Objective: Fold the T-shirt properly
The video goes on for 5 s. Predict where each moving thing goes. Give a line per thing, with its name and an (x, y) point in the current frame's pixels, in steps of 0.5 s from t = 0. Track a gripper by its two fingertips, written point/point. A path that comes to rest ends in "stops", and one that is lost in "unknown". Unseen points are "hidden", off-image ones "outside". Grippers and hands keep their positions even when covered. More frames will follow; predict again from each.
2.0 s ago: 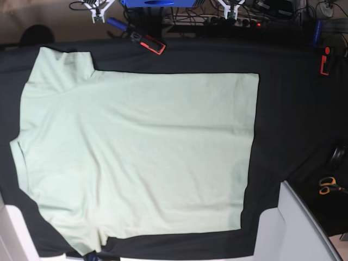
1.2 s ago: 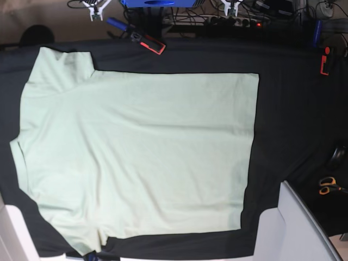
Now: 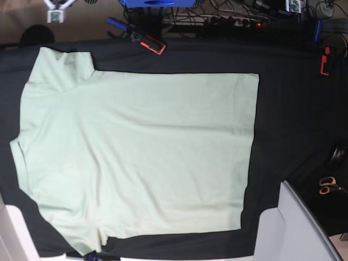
robot's left gripper: (287, 5)/(287, 5) (307, 64)/(307, 64) (313, 63)/(300, 63) (318, 66)/(306, 66) (318, 66)/(306, 66) (313, 63)/(295, 65) (284, 71)/(267, 74) (261, 79)/(244, 81) (260, 78)/(245, 81) (248, 79)/(247, 79) (243, 71)/(242, 71)
robot's right gripper: (72, 1)/(72, 1) (40, 54)/(40, 54) (49, 81)/(32, 70) (38, 69)/(26, 56) (57, 72)/(47, 62) (60, 64)/(60, 63) (61, 64)/(61, 63) (61, 64)/(61, 63) (61, 64)/(61, 63) (61, 64)/(61, 63) (55, 63)/(54, 63)

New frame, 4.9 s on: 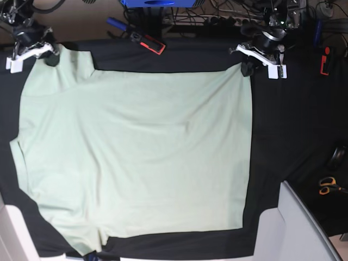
pale green T-shirt: (130, 149) (130, 149) (130, 152) (129, 164) (129, 173) (129, 175) (129, 177) (129, 178) (129, 178) (129, 179) (128, 182)
robot's left gripper: (243, 71)/(242, 71) (247, 77)/(246, 77) (244, 86)/(243, 86) (243, 111)/(242, 111) (249, 131)/(248, 131) (252, 134)/(251, 134) (252, 141)/(251, 141) (246, 150)/(245, 150) (247, 153)/(247, 153) (245, 156)/(244, 156) (246, 163)/(245, 163)
robot's right gripper: (57, 62)/(56, 62) (53, 72)/(52, 71) (43, 93)/(42, 93) (38, 109)/(37, 109) (31, 128)/(31, 127) (46, 145)/(45, 145) (45, 156)/(44, 155) (47, 159)/(47, 159) (52, 163)/(51, 163) (53, 174)/(52, 173) (52, 181)/(51, 181)

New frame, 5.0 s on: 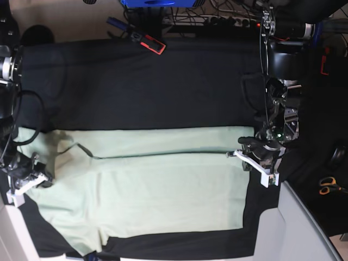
robot's left gripper: (246, 163)/(245, 163) (248, 166)/(244, 167) (284, 152)/(258, 157) (267, 120)/(242, 125) (266, 116)/(241, 120) (259, 114)/(234, 120) (249, 122)/(228, 133) (254, 121)/(235, 134) (252, 136)/(234, 150) (246, 139)/(233, 150) (238, 133)/(238, 134)
robot's right gripper: (52, 181)/(51, 181) (55, 183)/(48, 179) (24, 166)/(12, 152) (29, 137)/(27, 118) (33, 153)/(31, 134) (36, 148)/(35, 145) (34, 147)/(34, 146) (35, 145)/(35, 145) (35, 143)/(35, 143) stops

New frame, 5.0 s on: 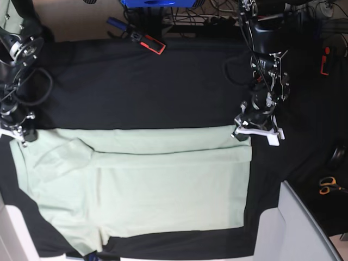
pale green T-shirt: (129, 182) (132, 169) (133, 152) (136, 135) (142, 124) (146, 117) stops
robot's left gripper: (238, 133)/(238, 134) (245, 117)/(244, 118) (250, 97)/(249, 97) (254, 78)/(253, 79) (269, 64)/(268, 64) (270, 64)/(269, 65) (288, 63)/(271, 69) (329, 94)/(311, 102) (308, 113)/(285, 114) (304, 112)/(283, 114) (304, 113)/(282, 115)
robot's right gripper: (35, 141)/(34, 140) (31, 128)/(30, 127) (30, 108)/(30, 108) (30, 85)/(30, 84) (39, 68)/(39, 68) (42, 63)/(42, 62) (39, 65)/(35, 51) (2, 115)/outside (36, 149)/(23, 138) (58, 158)/(43, 150) (59, 158)/(45, 150)

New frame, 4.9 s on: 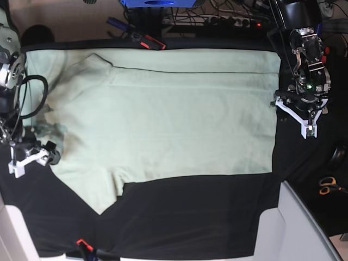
pale green T-shirt: (146, 117) (146, 117) (146, 117) (146, 117) (146, 117) (145, 116) (145, 114) (145, 107) (144, 102) stops
robot's left gripper: (304, 112)/(283, 114) (296, 124)/(274, 128) (288, 140)/(260, 148) (278, 147)/(251, 155) (261, 151)/(255, 152) (262, 148)/(261, 148) (272, 149)/(271, 150) (274, 134)/(273, 134) (272, 116)/(271, 116) (271, 110)/(270, 110) (272, 111)/(270, 111)
robot's right gripper: (58, 159)/(44, 151) (55, 152)/(54, 151) (55, 152)/(54, 151) (55, 152)/(54, 151) (55, 151)/(54, 151) (52, 155)/(51, 155) (48, 156)/(47, 155) (48, 146)/(48, 146) (51, 129)/(51, 129) (54, 131)/(47, 129) (60, 166)/(43, 159)

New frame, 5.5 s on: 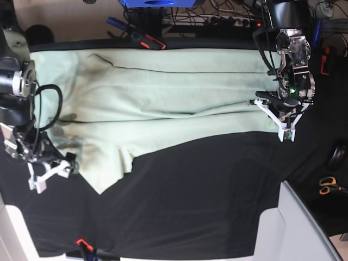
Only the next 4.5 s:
pale green T-shirt: (144, 101) (145, 101) (145, 101) (146, 100) (149, 96) (151, 94) (150, 92) (148, 90) (145, 87) (144, 85)
robot's left gripper: (273, 112)/(272, 112) (264, 112)/(263, 112) (265, 113)/(264, 113) (267, 116)/(266, 116) (268, 115)/(267, 115) (266, 129)/(265, 128) (264, 121)/(263, 121) (274, 122)/(272, 121) (281, 114)/(280, 113) (273, 106)/(272, 106)
robot's right gripper: (75, 170)/(57, 163) (92, 170)/(74, 164) (88, 165)/(88, 165) (70, 161)/(69, 161) (57, 139)/(57, 139) (59, 127)/(59, 127) (63, 117)/(62, 117) (63, 110)/(62, 110) (65, 96)/(65, 96) (71, 88)/(70, 88)

